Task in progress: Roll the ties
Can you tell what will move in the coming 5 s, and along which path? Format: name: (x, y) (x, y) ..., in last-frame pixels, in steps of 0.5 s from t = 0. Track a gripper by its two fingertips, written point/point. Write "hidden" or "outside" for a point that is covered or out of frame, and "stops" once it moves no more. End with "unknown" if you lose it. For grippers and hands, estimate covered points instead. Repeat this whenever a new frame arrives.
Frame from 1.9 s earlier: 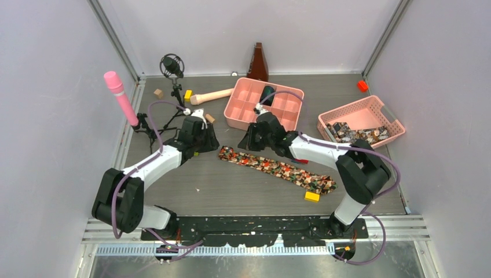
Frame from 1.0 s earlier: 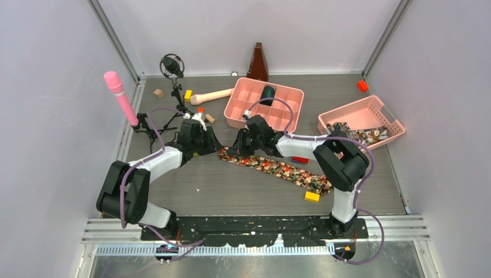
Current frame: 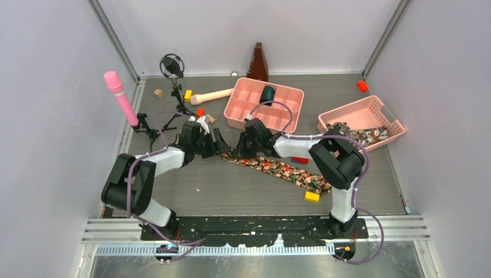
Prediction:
robot's left gripper: (219, 152)/(230, 149) (226, 153)/(229, 152) (227, 152)/(230, 152) (227, 149)/(230, 149) (226, 147)/(229, 148) (229, 148)/(231, 150) (231, 150)/(236, 154) (235, 153)/(241, 157) (235, 153)/(244, 158) (232, 146)/(245, 153) (220, 144)/(229, 146)
robot's right gripper: (234, 157)/(234, 157) (235, 156)/(235, 156) (243, 149)/(243, 149) (256, 147)/(256, 147) (269, 142)/(269, 142) (272, 141)/(273, 141) (274, 142)/(277, 142) (274, 142)/(277, 142) (274, 142)/(277, 143) (269, 136)/(279, 138) (257, 136)/(263, 136)

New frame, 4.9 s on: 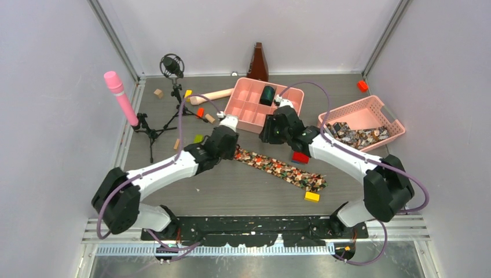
robot's left gripper: (223, 145)/(232, 148) (205, 142)/(209, 142) (204, 145)/(207, 144) (205, 146)/(208, 146) (205, 147)/(208, 146) (204, 147)/(207, 146) (200, 144)/(204, 143) (190, 146)/(202, 143) stops
robot's right gripper: (260, 136)/(267, 137) (231, 138)/(231, 138) (225, 145)/(225, 145) (229, 151)/(229, 151) (231, 150)/(231, 150) (229, 146)/(230, 147) (224, 139)/(229, 138) (227, 152)/(239, 141) (226, 156)/(237, 143) (229, 155)/(238, 144) (231, 152)/(235, 147)

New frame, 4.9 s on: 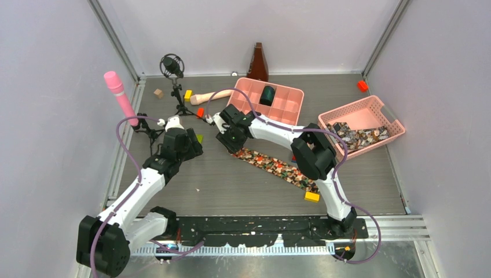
robot's left gripper: (188, 150)/(200, 145) (188, 150)/(200, 146) (188, 150)/(201, 146) (187, 151)/(202, 146) (194, 150)/(209, 145) (198, 148)/(212, 143) (209, 146)/(220, 143) (214, 145)/(224, 142) (218, 146)/(228, 142) (226, 147)/(237, 145) (229, 150)/(239, 148)
robot's right gripper: (231, 153)/(235, 146) (230, 156)/(238, 145) (228, 157)/(239, 144) (220, 134)/(237, 124) (233, 145)/(238, 144) (234, 143)/(236, 142) (230, 142)/(230, 142) (236, 145)/(236, 145) (240, 146)/(240, 146) (244, 150)/(244, 150) (246, 152)/(246, 152)

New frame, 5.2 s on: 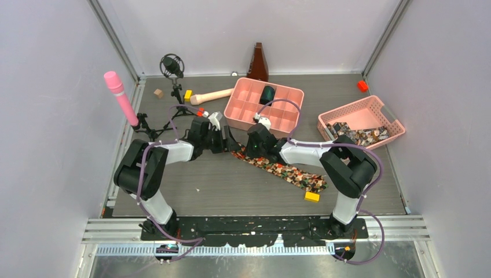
floral patterned tie: (279, 168) (279, 168) (279, 168) (277, 166) (274, 164) stops
robot's left gripper: (230, 149)/(240, 147) (236, 150)/(242, 149) (238, 149)/(242, 149) (235, 144)/(240, 144) (232, 143)/(238, 143) (232, 141)/(238, 142) (234, 138)/(239, 140) (236, 140)/(245, 144) (240, 142)/(251, 148) (244, 144)/(254, 150) (241, 139)/(255, 146)
robot's right gripper: (246, 152)/(246, 152) (246, 152)/(246, 152) (247, 152)/(248, 152) (255, 152)/(256, 152) (262, 153)/(263, 153) (268, 152)/(268, 152) (274, 150)/(275, 150) (281, 148)/(281, 148) stops

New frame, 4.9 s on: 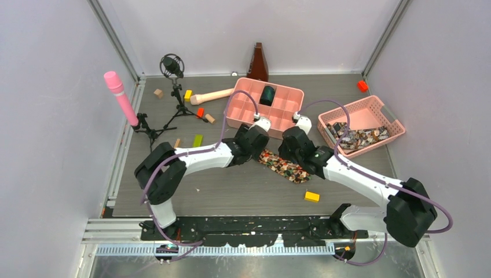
robot's left gripper: (241, 140)/(255, 148) (224, 127)/(240, 129) (227, 133)/(239, 131) (230, 136)/(241, 134) (230, 138)/(242, 136) (232, 143)/(245, 142) (239, 145)/(248, 144) (242, 145)/(247, 145) (239, 143)/(245, 144) stops
robot's right gripper: (280, 149)/(282, 149) (258, 145)/(258, 145) (244, 140)/(244, 141) (245, 142)/(246, 142) (247, 145)/(247, 145) (249, 147)/(249, 148) (250, 148)/(250, 148) (250, 149)/(251, 149) (256, 148)/(257, 148) (272, 151)/(272, 151) (285, 143)/(285, 143)

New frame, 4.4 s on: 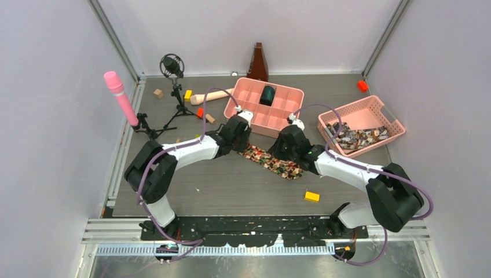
floral patterned tie: (269, 160) (271, 162) (273, 164) (275, 165) (279, 167) (281, 168) (283, 168) stops
robot's left gripper: (239, 142)/(245, 144) (238, 141)/(243, 144) (240, 142)/(249, 150) (247, 145)/(255, 154) (249, 147)/(257, 157) (254, 151)/(260, 159) (258, 154)/(264, 164) (260, 154)/(267, 168) (260, 153)/(268, 168) (263, 158)/(271, 170) (269, 161)/(279, 174)
robot's right gripper: (270, 151)/(270, 151) (283, 143)/(284, 143) (290, 143)/(290, 143) (292, 143)/(292, 143) (293, 143)/(293, 144) (298, 145)/(298, 145) (317, 145)/(318, 146) (320, 147)/(323, 149) stops

